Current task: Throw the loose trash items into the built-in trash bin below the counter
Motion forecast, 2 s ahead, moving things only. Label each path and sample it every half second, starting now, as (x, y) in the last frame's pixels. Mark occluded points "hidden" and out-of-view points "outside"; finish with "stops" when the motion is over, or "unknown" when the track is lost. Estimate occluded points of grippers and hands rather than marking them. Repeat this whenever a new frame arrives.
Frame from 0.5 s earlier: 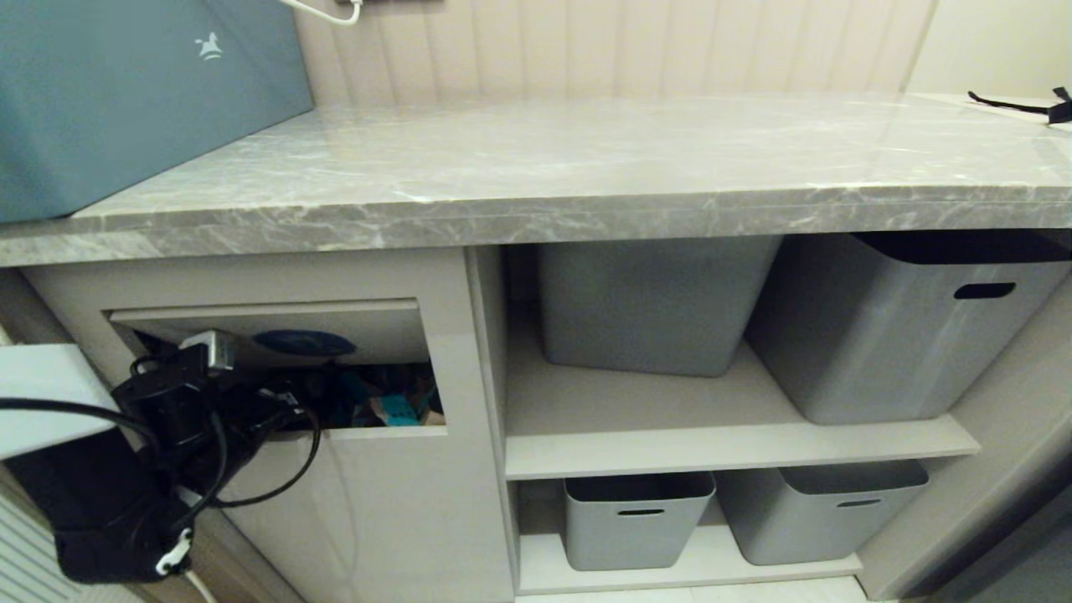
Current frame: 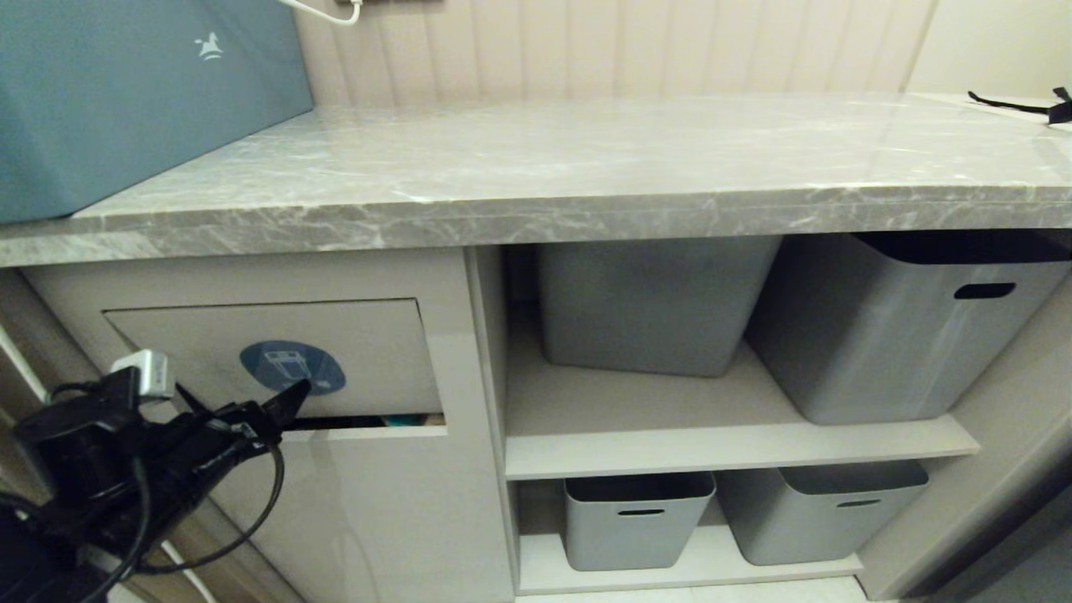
robot's left gripper: (249, 401) (113, 401) (5, 394) outside outside

